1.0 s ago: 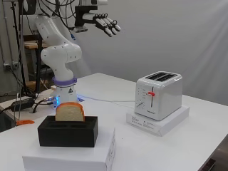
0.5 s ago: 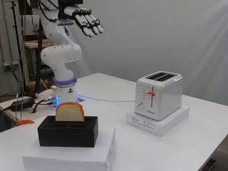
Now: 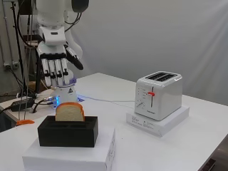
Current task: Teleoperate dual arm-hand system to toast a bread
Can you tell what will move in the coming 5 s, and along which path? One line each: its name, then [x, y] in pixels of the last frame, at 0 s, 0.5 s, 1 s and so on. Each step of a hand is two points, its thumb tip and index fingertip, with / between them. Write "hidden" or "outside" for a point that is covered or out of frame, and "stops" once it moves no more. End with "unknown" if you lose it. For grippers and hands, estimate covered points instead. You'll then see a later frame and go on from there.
slice of bread: [70, 118] [70, 118] [70, 117] [99, 84] [151, 63] [163, 63] [166, 67] [164, 78] [164, 78] [164, 83] [164, 86]
red toaster lever: [151, 94] [151, 94] [151, 94] [151, 94] [151, 94] [151, 94] [151, 94] [151, 94] [151, 95] [150, 101] [150, 104]
five-fingered robot hand: [82, 69]/[67, 84] [80, 88]/[72, 105] [75, 104]/[72, 114] [97, 71]/[101, 72] [142, 50]/[156, 56] [156, 53]/[171, 61] [165, 54]/[179, 59] [167, 65]/[179, 69] [156, 80]/[168, 89] [151, 100]/[162, 109] [155, 86]/[166, 94]

